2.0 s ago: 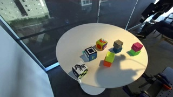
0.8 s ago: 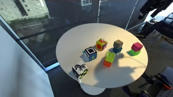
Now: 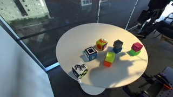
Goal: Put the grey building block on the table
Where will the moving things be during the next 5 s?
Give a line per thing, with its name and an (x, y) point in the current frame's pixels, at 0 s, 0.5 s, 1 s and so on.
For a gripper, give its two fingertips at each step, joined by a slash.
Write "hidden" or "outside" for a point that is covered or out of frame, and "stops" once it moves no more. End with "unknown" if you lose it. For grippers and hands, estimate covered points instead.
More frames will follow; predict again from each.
gripper: (149, 26)/(139, 29) (142, 31)/(134, 34) (137, 34)/(129, 37) (137, 34)/(129, 37) (135, 34)/(128, 37) (130, 36)/(122, 39) (128, 39)/(121, 42) (127, 40)/(119, 44) (126, 41)/(118, 45) (125, 42)/(118, 46) (123, 41)/(116, 45)

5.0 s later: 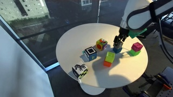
grey building block: (118, 44) (118, 44) (118, 44) (117, 46) (115, 47) (114, 50) (114, 53) stops
gripper: (123, 41)/(116, 45) (120, 43)/(116, 45) (120, 42)/(116, 44) (120, 43)/(116, 46) (117, 45)/(113, 47) (116, 48)/(112, 50) (117, 49)/(111, 53) (118, 46)/(111, 51) (123, 44)/(115, 49) (133, 42)/(124, 47) (140, 38)/(131, 44)

